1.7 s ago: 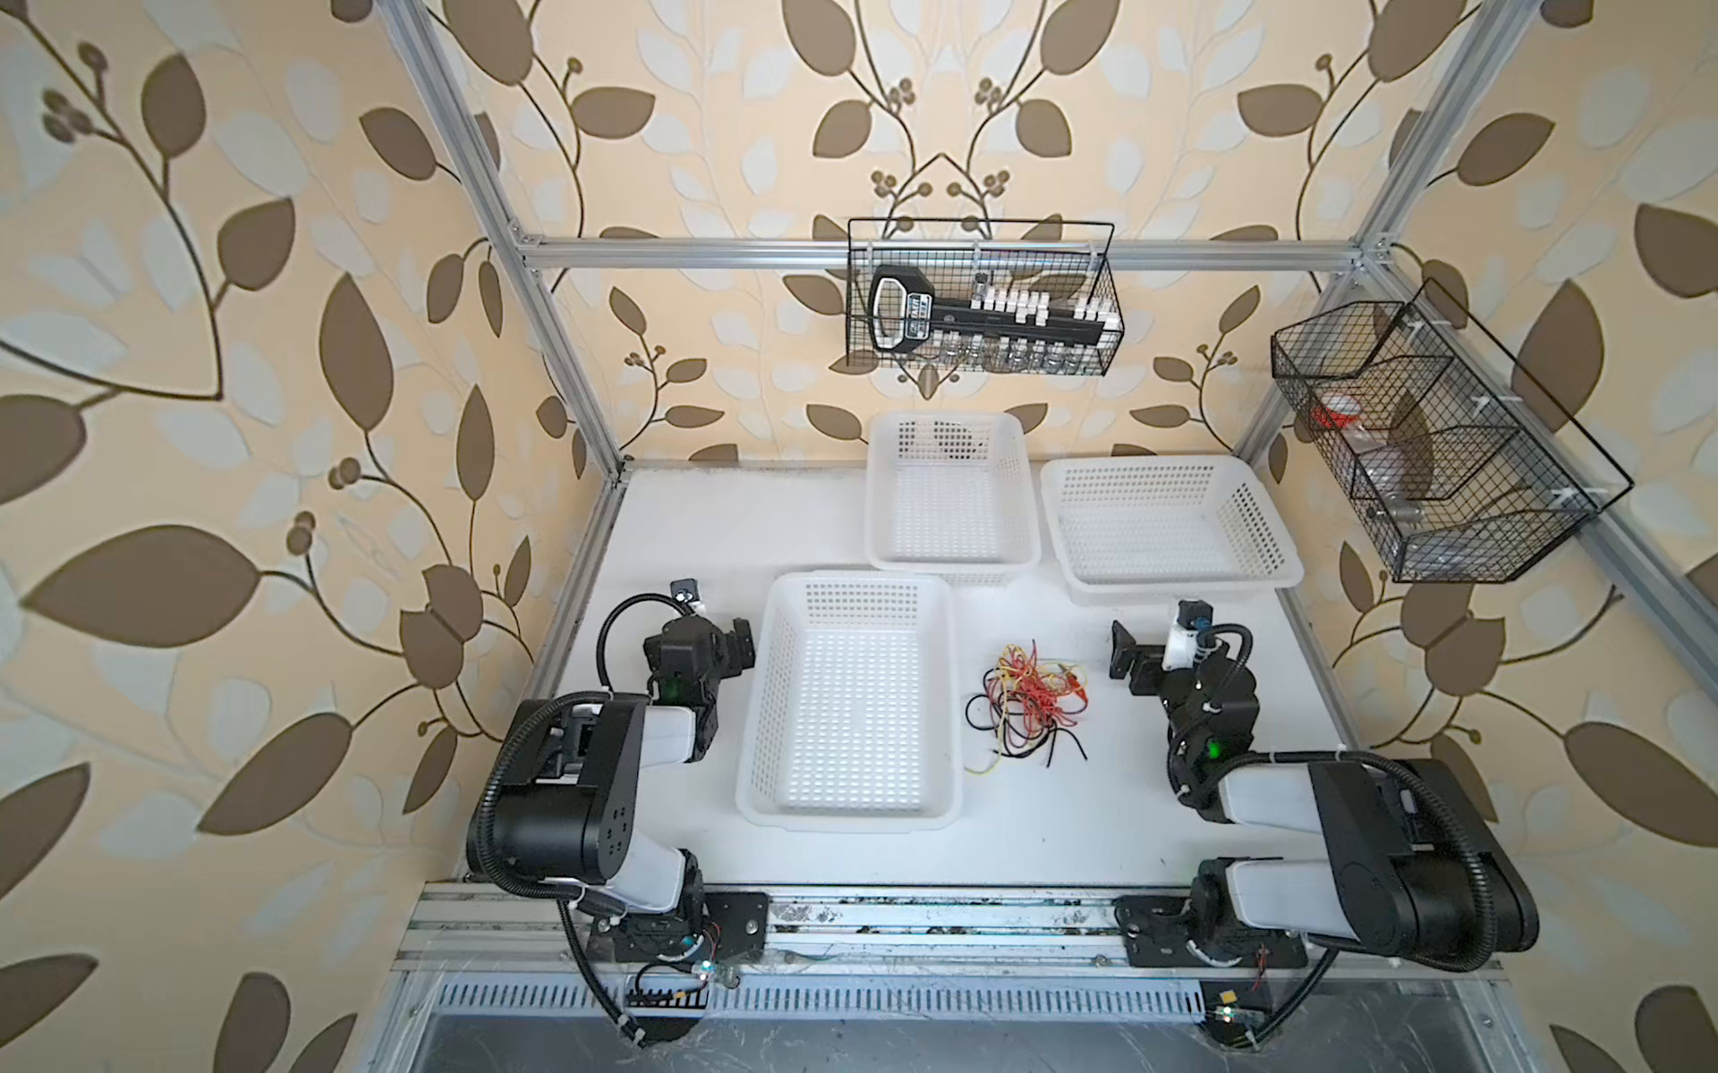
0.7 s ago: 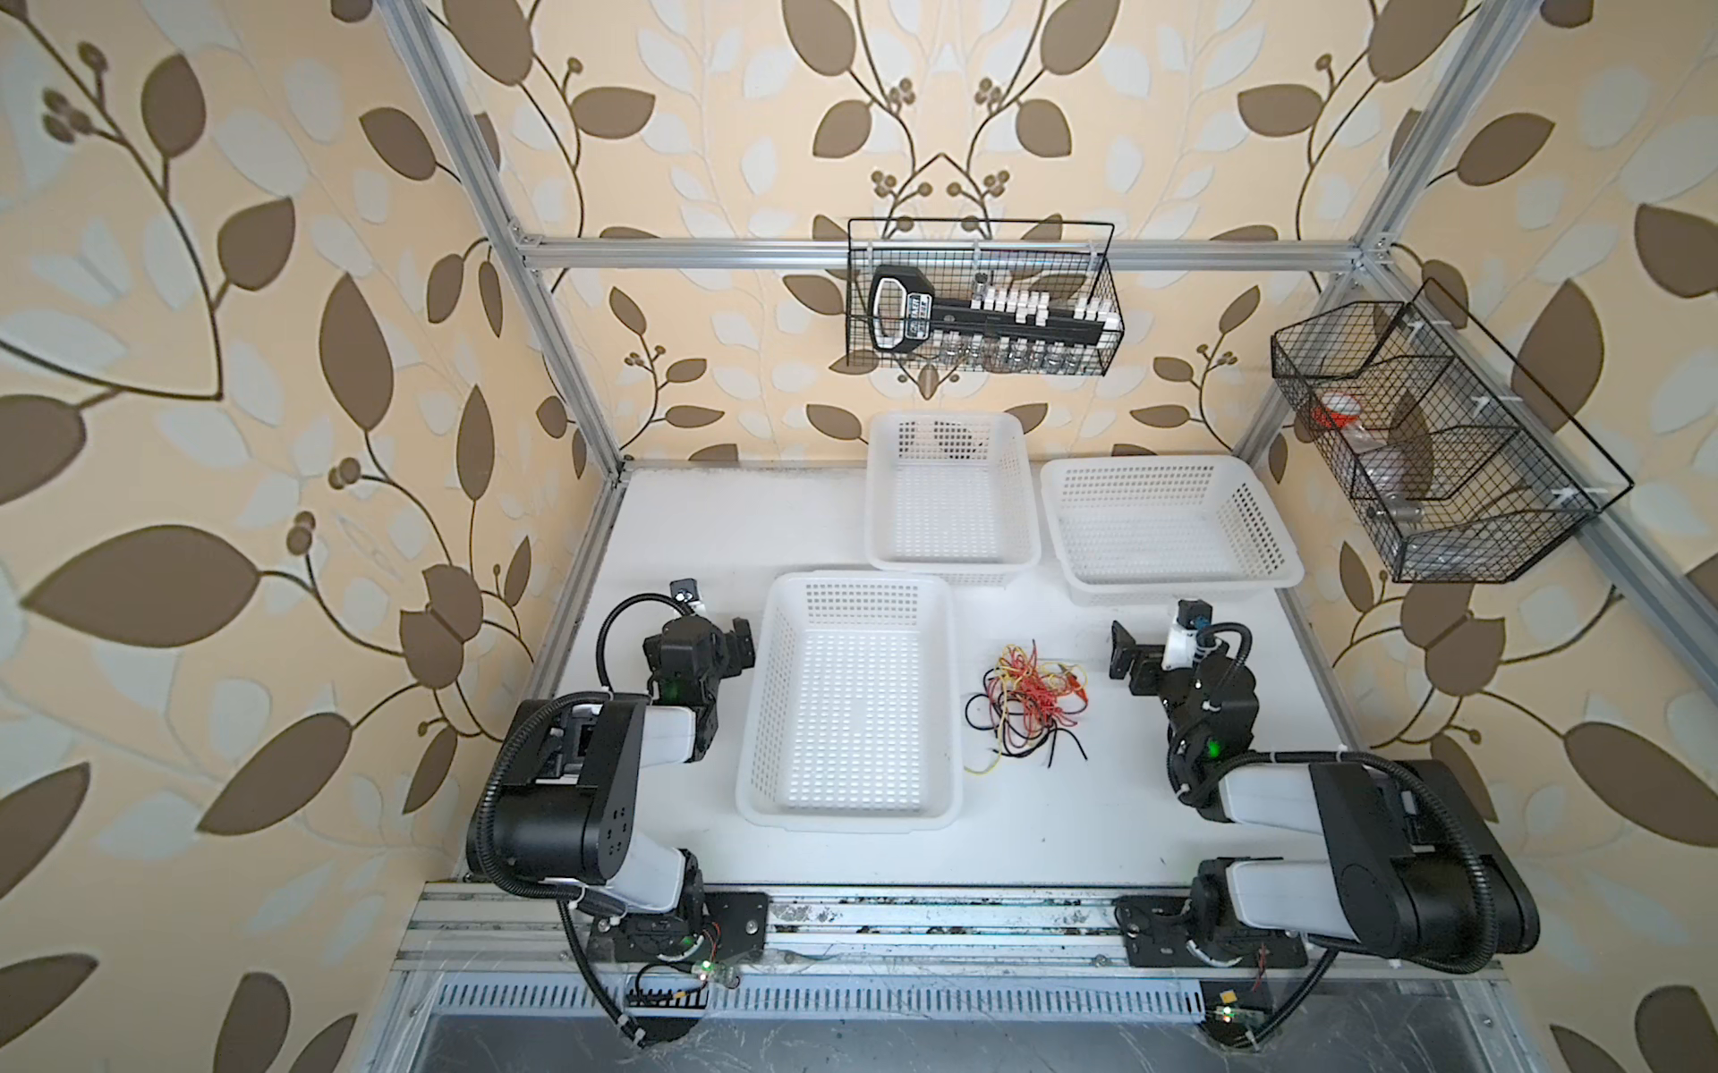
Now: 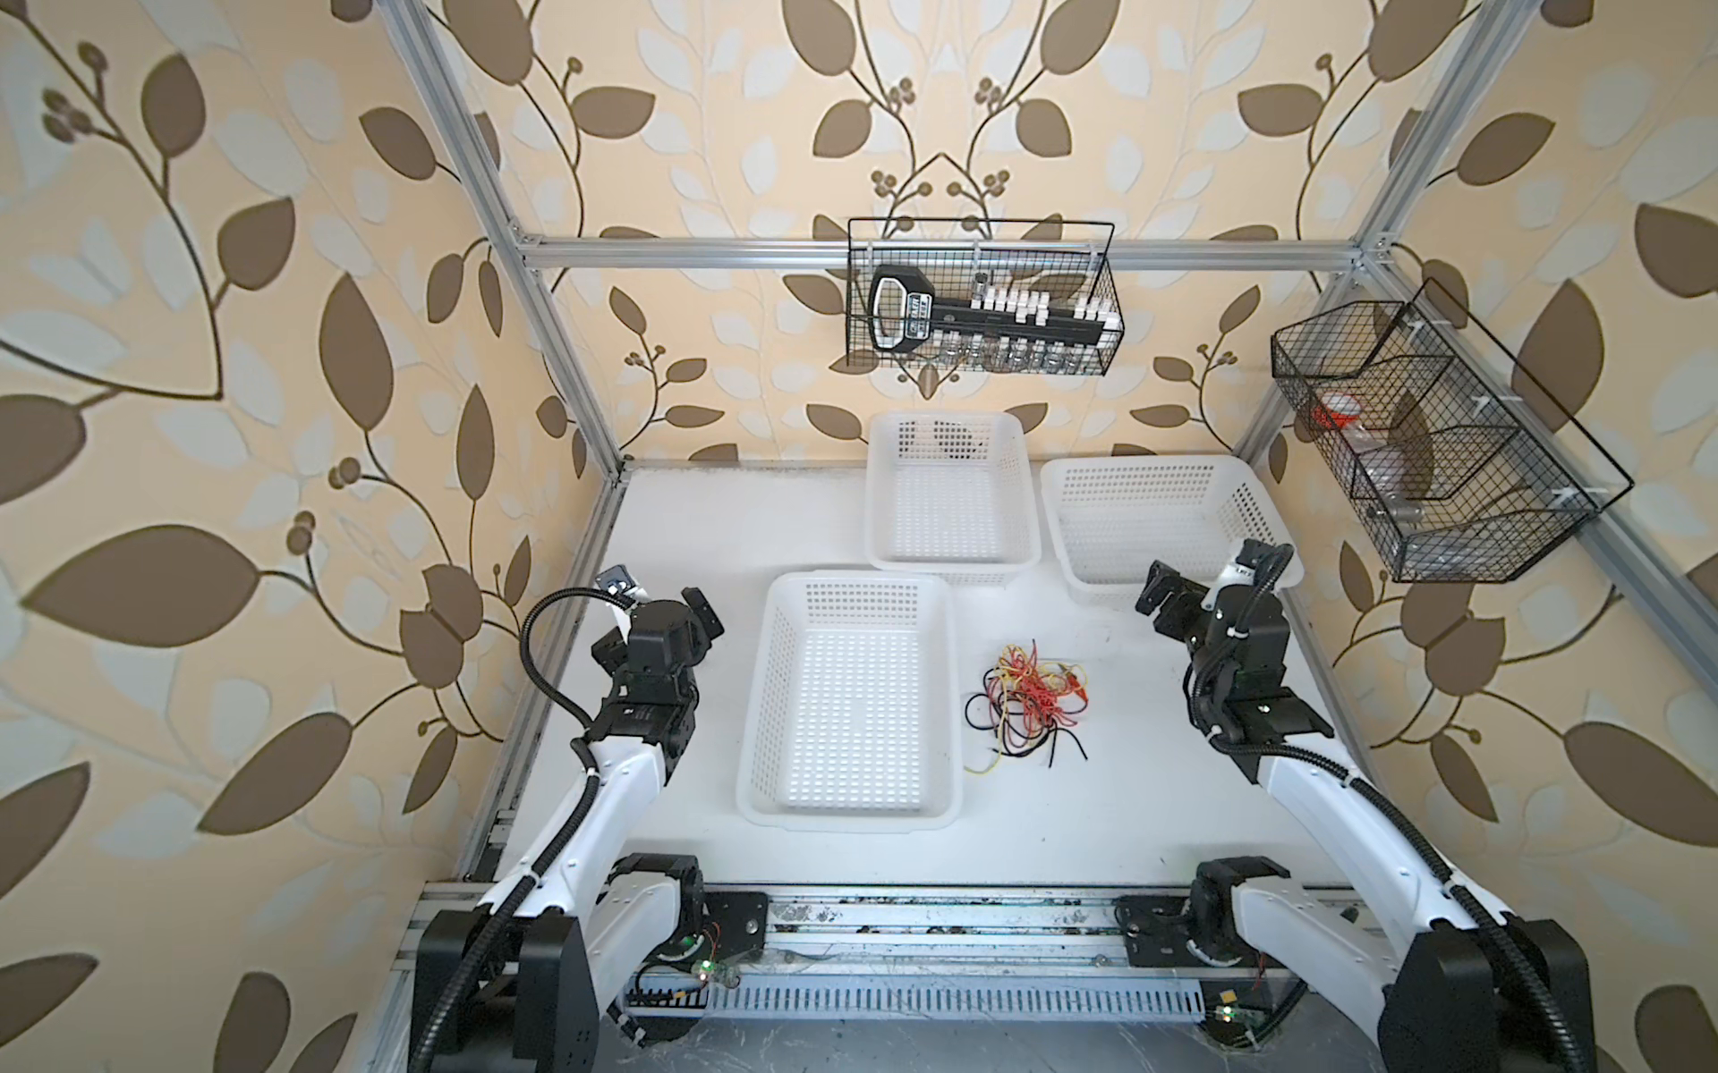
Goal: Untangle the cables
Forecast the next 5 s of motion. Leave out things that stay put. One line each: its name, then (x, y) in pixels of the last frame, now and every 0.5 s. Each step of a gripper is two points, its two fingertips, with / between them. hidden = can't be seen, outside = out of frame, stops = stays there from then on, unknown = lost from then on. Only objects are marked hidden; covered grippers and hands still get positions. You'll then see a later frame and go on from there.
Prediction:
yellow cable: (1017, 705) (1017, 705) (1017, 705) (1014, 697) (1011, 666) (1024, 635) (1028, 628) (1028, 626) (1028, 625) (1028, 623) (1017, 603)
red cable: (1036, 697) (1036, 697) (1035, 697) (1029, 688) (1023, 654) (1043, 628) stops
black cable: (1020, 724) (1020, 724) (1020, 724) (1016, 720) (1015, 694) (1034, 672) (1036, 671) (1032, 673) (1031, 675) (1035, 690) (1028, 688)
yellow cable: (1036, 684) (1036, 684) (1035, 684) (1030, 674) (1025, 640) (1042, 612) (1047, 608) (1047, 609) (1047, 609) (1047, 611) (1036, 599)
black cable: (1023, 708) (1023, 708) (1023, 708) (1018, 701) (1014, 670) (1029, 644) stops
left gripper: (693, 590)/(717, 630) (802, 612)/(809, 652) (882, 631)/(878, 672) (908, 640)/(902, 680) (916, 637)/(911, 677) (958, 638)/(947, 678) (996, 629)/(985, 667) (1015, 615)/(1006, 650) (1016, 615)/(1011, 635) (1015, 620)/(1012, 628) (997, 602)/(995, 611)
right gripper: (1157, 563)/(1138, 609) (1095, 619)/(1096, 663) (1044, 670)/(1057, 711) (1027, 693)/(1036, 720) (1042, 671)/(1045, 681) (1075, 636)/(1076, 647) (1083, 626)/(1083, 637) (1080, 624)/(1080, 634) (1079, 622)/(1079, 633) (1079, 630)/(1079, 641) (1094, 652)/(1092, 663)

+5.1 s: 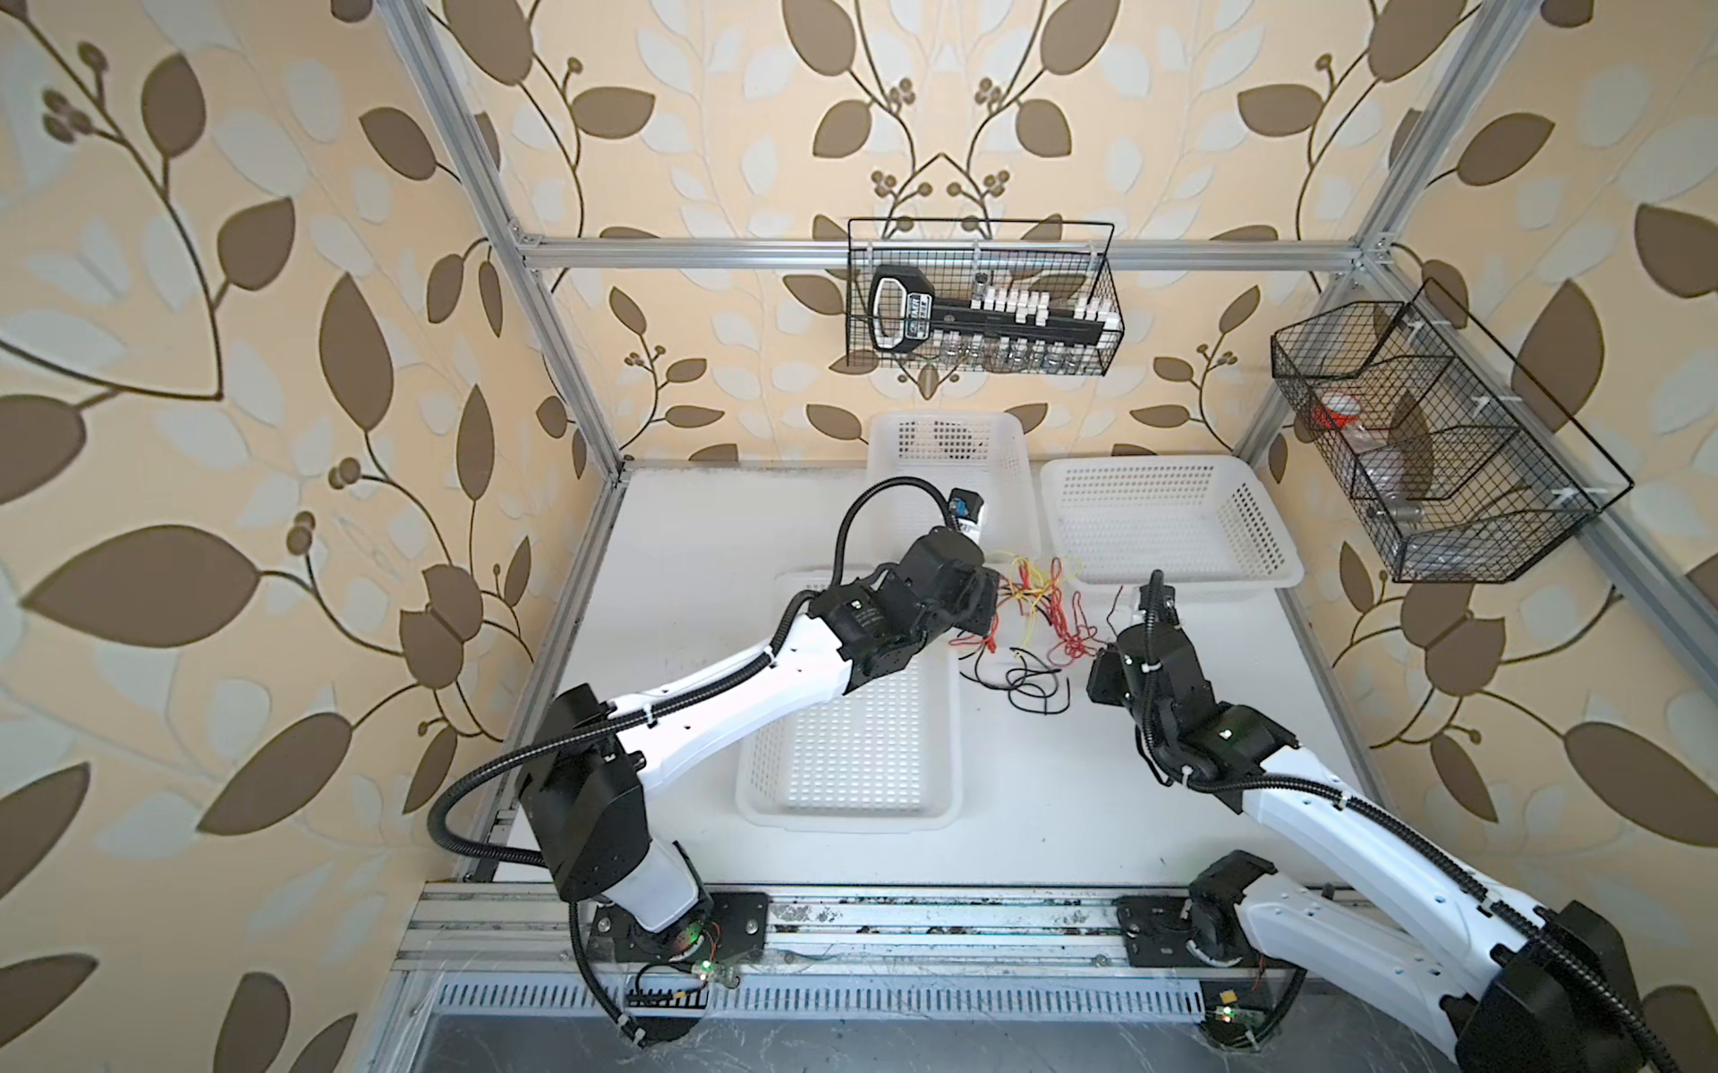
yellow cable: (1015, 598) (1009, 597) (1006, 599) (1017, 616) (1029, 622) (1036, 626) (1039, 627) (1038, 625) (1035, 625) (1019, 619) (972, 608)
red cable: (1041, 622) (1037, 624) (1030, 628) (1019, 641) (1026, 652) (1035, 656) (1042, 653) (1045, 650) (1048, 656) (1043, 652) (1018, 645)
black cable: (1025, 687) (1019, 702) (1015, 714) stops
yellow cable: (1034, 596) (1028, 597) (1023, 602) (1028, 621) (1039, 627) (1049, 633) (1056, 634) (1058, 631) (1065, 637) (1057, 631) (1016, 625)
left gripper: (993, 598)/(991, 606) (987, 597)/(985, 605) (986, 597)/(984, 605) (1005, 602)/(1002, 610) (1017, 605)/(1014, 613) (1022, 605)/(1018, 616) (1025, 604)/(1020, 618) (1021, 605)/(1019, 613) (1010, 597)/(1008, 606) (980, 588)/(977, 596) (931, 579)/(929, 587)
right gripper: (1098, 657)/(1095, 668) (1096, 657)/(1091, 680) (1090, 655)/(1086, 689) (1061, 644)/(1073, 687) (1045, 632)/(1056, 674) (1059, 621)/(1061, 652) (1067, 619)/(1067, 634) (1071, 619)/(1071, 632) (1075, 631)/(1073, 643) (1083, 643)/(1080, 654) (1092, 664)/(1086, 681)

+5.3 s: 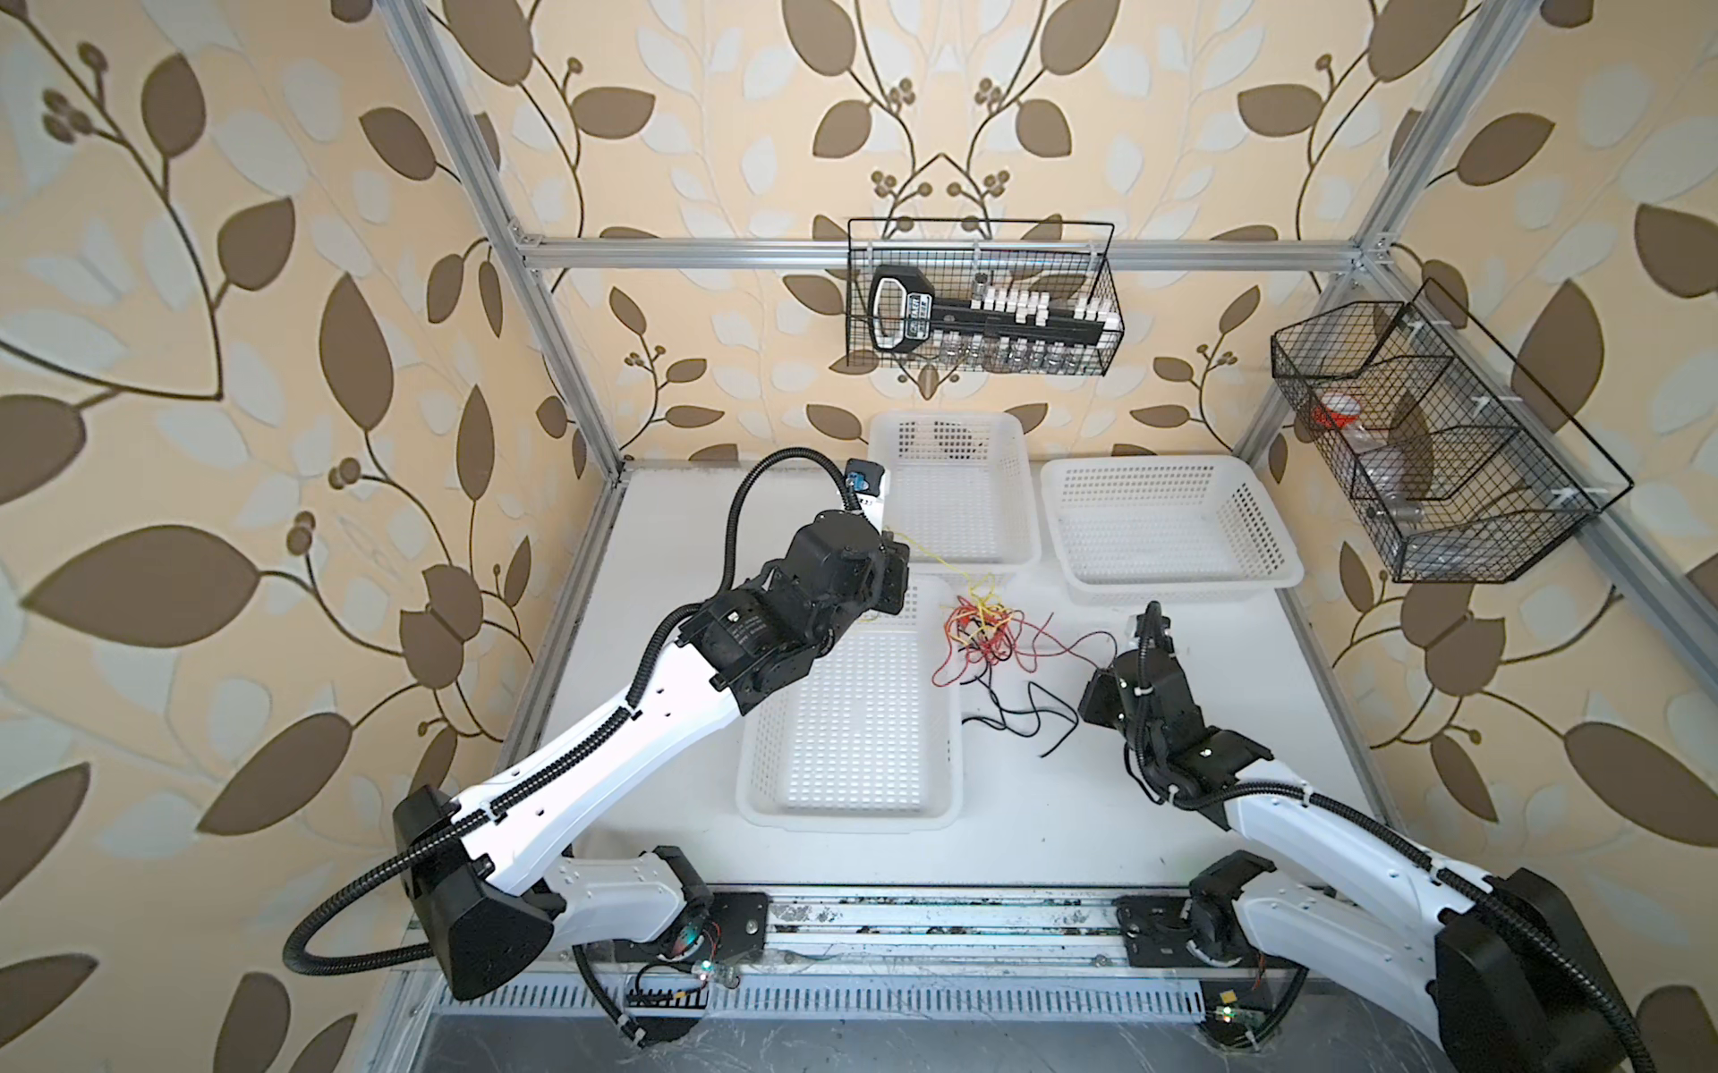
yellow cable: (942, 604) (950, 616) (959, 621) (967, 617) (970, 604) (955, 585) (922, 576) (929, 586) (942, 594) stops
red cable: (1001, 644) (996, 664) (997, 670) (1003, 666) (1027, 658) (1040, 645) (1036, 639) (1031, 646) (1025, 659) stops
yellow cable: (988, 625) (990, 645) (997, 654) (1012, 651) (1050, 646) (1075, 644) (1079, 648) (1073, 656) (1061, 678) stops
black cable: (993, 660) (996, 670) (1000, 674) (1007, 675) (1022, 668) (1031, 659) (1030, 658) (1025, 662) stops
left gripper: (905, 574)/(902, 582) (935, 582)/(932, 590) (955, 587)/(952, 595) (960, 583)/(958, 591) (944, 577)/(941, 585) (920, 570)/(917, 578) (878, 565)/(875, 573) (897, 574)/(895, 582) (931, 581)/(929, 589) (944, 580)/(941, 588) (947, 577)/(945, 585)
right gripper: (1095, 679)/(1087, 700) (1083, 659)/(1092, 703) (1039, 645)/(1054, 684) (1005, 664)/(1016, 688) (1050, 669)/(1052, 683) (1080, 675)/(1078, 686) (1084, 684)/(1082, 695) (1083, 679)/(1082, 699) (1061, 665)/(1072, 707) (1041, 661)/(1056, 696) (1026, 657)/(1040, 680)

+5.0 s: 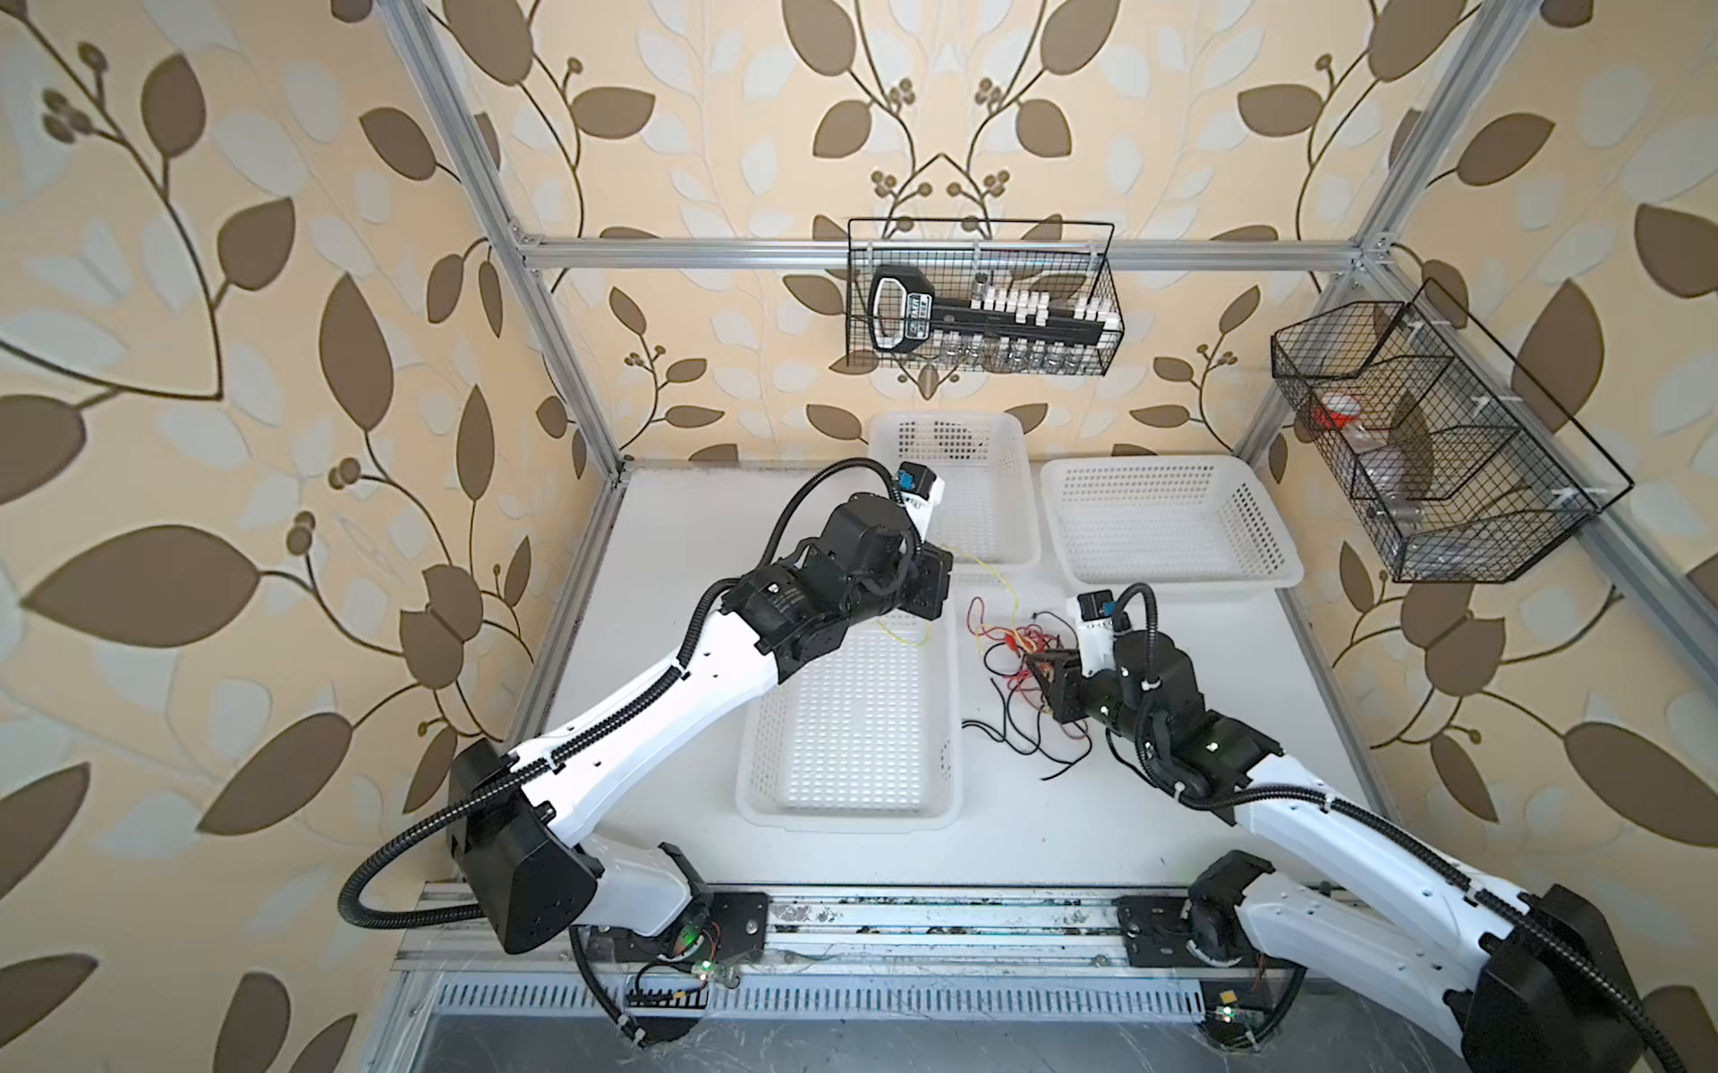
yellow cable: (950, 593) (942, 590) (907, 606) (907, 600) (912, 598) (917, 604) (922, 605) (928, 609) (938, 607) stops
left gripper: (948, 577)/(945, 585) (937, 577)/(934, 585) (878, 601)/(875, 609) (872, 595)/(869, 603) (878, 585)/(876, 593) (891, 585)/(889, 593) (899, 586)/(896, 594) (906, 587)/(904, 595) (919, 587)/(916, 596) stops
right gripper: (1025, 657)/(1039, 679) (1060, 657)/(1063, 668) (1087, 652)/(1090, 663) (1123, 657)/(1122, 668) (1114, 657)/(1115, 688) (1090, 646)/(1095, 699) (1082, 638)/(1090, 693) (1077, 636)/(1085, 690) (1086, 647)/(1084, 689) (1066, 650)/(1072, 687) (1066, 630)/(1068, 655)

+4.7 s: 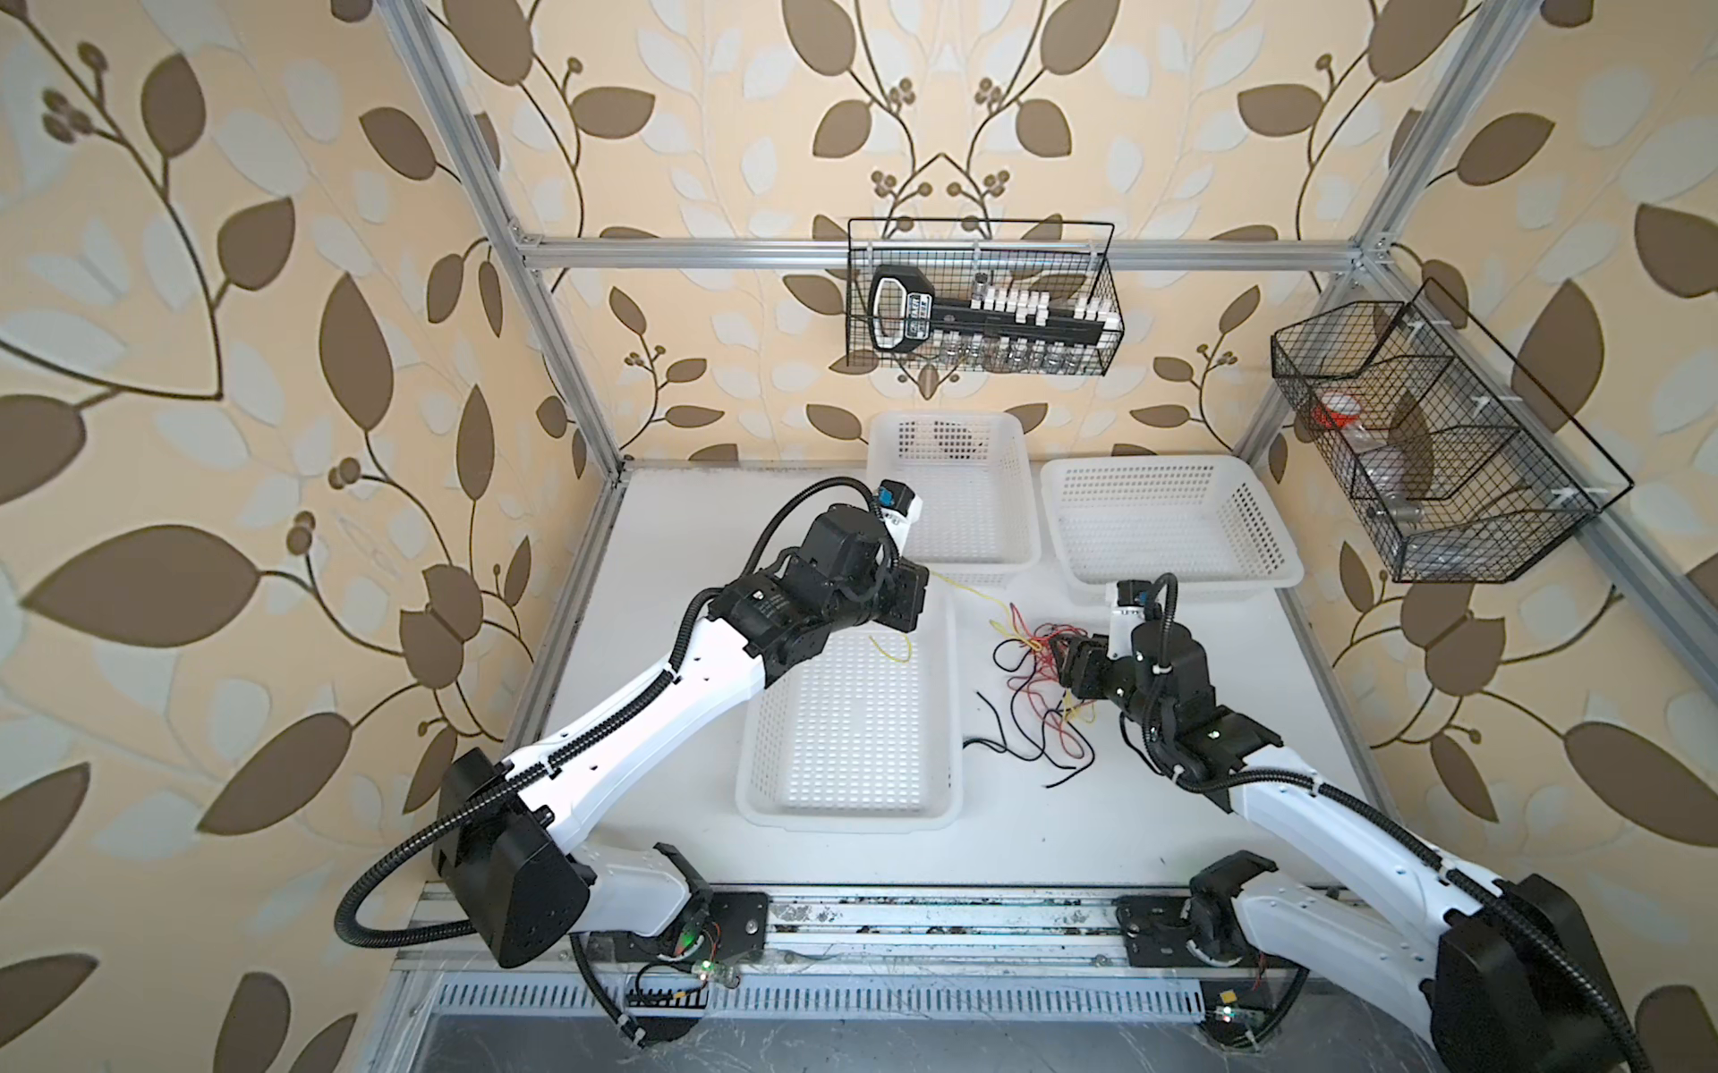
yellow cable: (948, 609) (950, 611) (934, 600) (917, 588) (879, 582) (905, 610) (907, 628) (901, 618) (891, 614) (875, 616) (851, 642)
red cable: (1052, 671) (1052, 668) (1051, 663) (1050, 658) (1024, 667) (1023, 658) (1020, 652) (1012, 665) (1013, 667) (1031, 657) (1039, 659)
black cable: (1028, 743) (1028, 746) (1028, 749) (1028, 754) (1026, 776) stops
yellow cable: (1074, 692) (1074, 685) (1074, 677) (1074, 668) (1031, 677) (1038, 671) (1039, 668) (1032, 671) (1035, 673) (1051, 676) (1059, 680)
black cable: (1031, 673) (1033, 671) (1027, 669) (1021, 668) (991, 699) (996, 690) (996, 681) (993, 689) (994, 690) (1006, 684) (1012, 684)
left gripper: (926, 590)/(923, 598) (931, 593)/(928, 601) (896, 593)/(894, 601) (859, 593)/(856, 601) (820, 583)/(817, 591) (889, 597)/(886, 605) (902, 614)/(899, 622) (899, 605)/(896, 613) (890, 602)/(887, 610) (862, 613)/(859, 621) (831, 650)/(827, 656)
right gripper: (1055, 644)/(1063, 679) (1075, 619)/(1073, 633) (1091, 617)/(1088, 629) (1108, 617)/(1102, 628) (1130, 645)/(1124, 655) (1118, 629)/(1115, 640) (1106, 596)/(1103, 606) (1077, 607)/(1076, 618) (1078, 609)/(1077, 619) (1119, 612)/(1116, 623) (1133, 622)/(1129, 633)

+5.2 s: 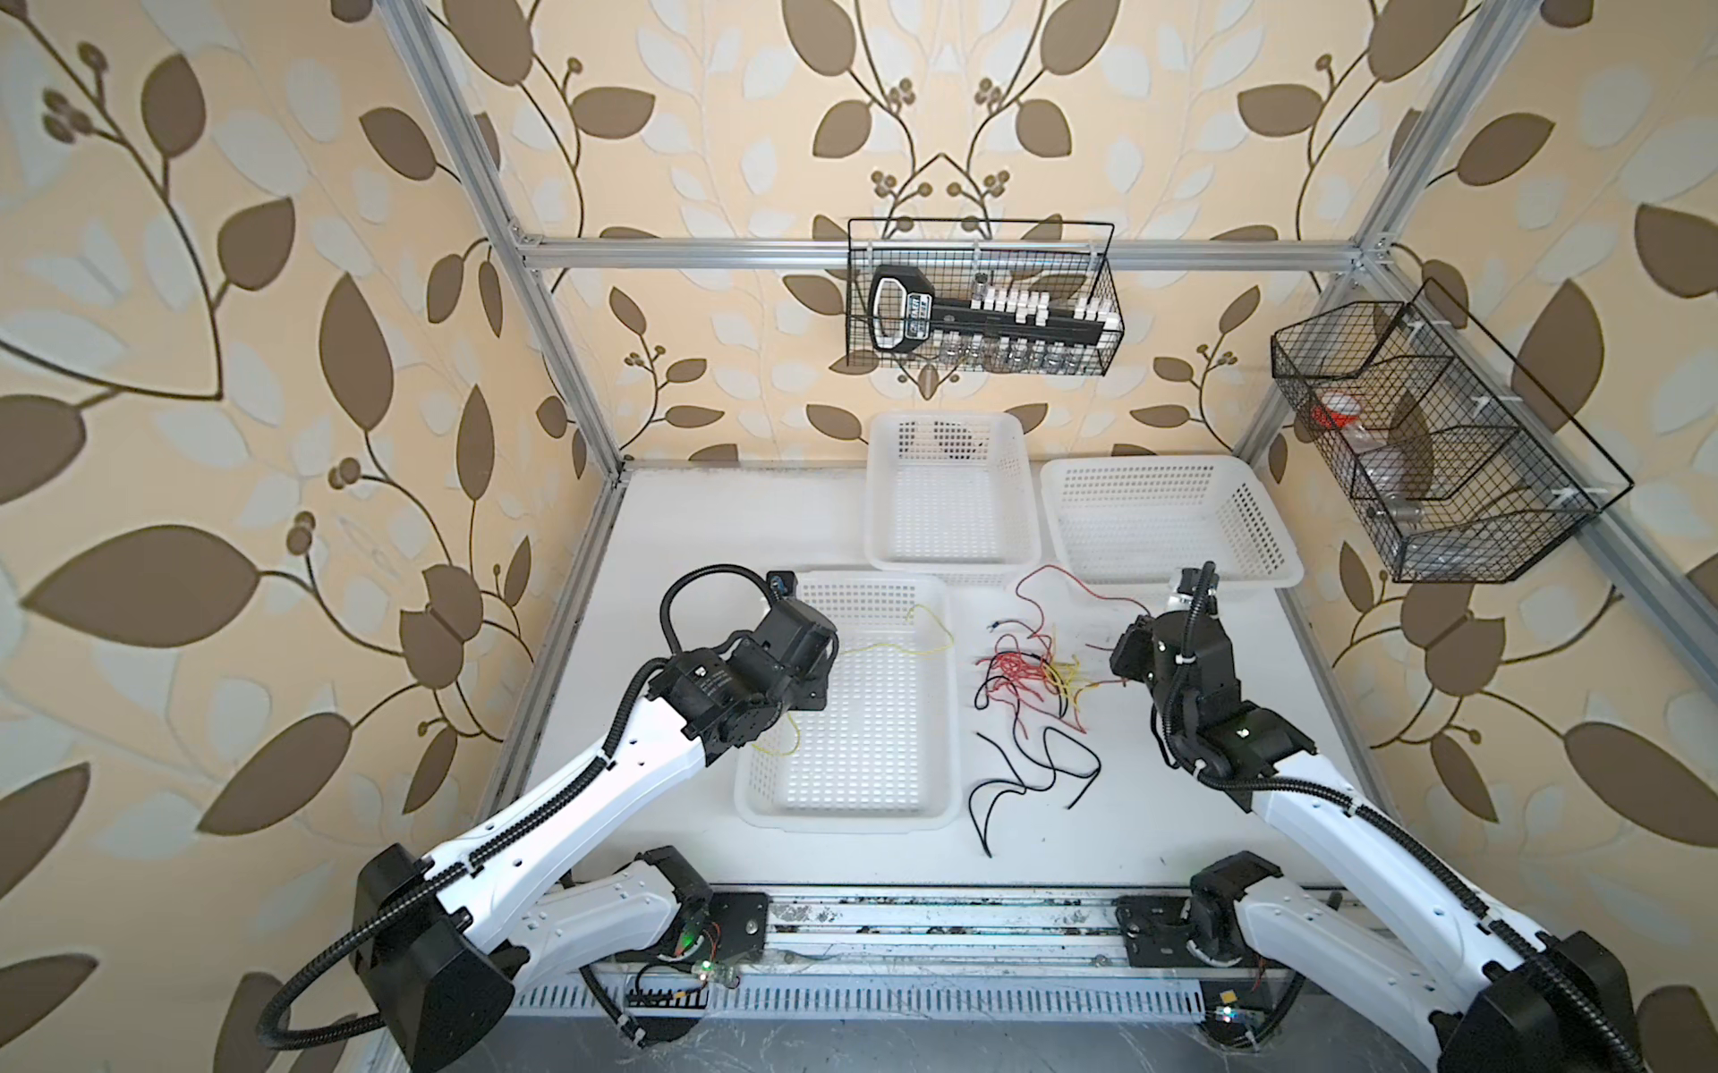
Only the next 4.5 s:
yellow cable: (838, 665) (843, 705) stops
red cable: (1039, 660) (1034, 660) (1031, 660) (1027, 659) (1022, 654) (1028, 636) (1033, 608) (1039, 579) (1039, 593) (1037, 603)
yellow cable: (1060, 681) (1058, 681) (1058, 681) (1052, 677) (1045, 672) (1044, 660) (1039, 645) (1034, 630) stops
black cable: (1012, 684) (1012, 684) (1012, 684) (1006, 685) (1001, 685) (1004, 673) (1001, 653) (999, 633) (1003, 646) (1002, 653)
left gripper: (819, 676)/(813, 681) (854, 663)/(848, 697) (901, 622)/(891, 666) (951, 600)/(938, 646) (991, 580)/(977, 625) (1009, 550)/(993, 596) (1015, 534)/(1005, 561) (1020, 518)/(1017, 526) (1011, 524)/(1008, 532) (1006, 533)/(1003, 541)
right gripper: (1135, 622)/(1130, 633) (1119, 625)/(1117, 636) (1104, 618)/(1103, 629) (1094, 599)/(1095, 610) (1088, 581)/(1091, 592) (1095, 579)/(1098, 590) (1090, 617)/(1097, 645) (1084, 655)/(1095, 700) (1084, 648)/(1100, 702) (1106, 643)/(1118, 701)

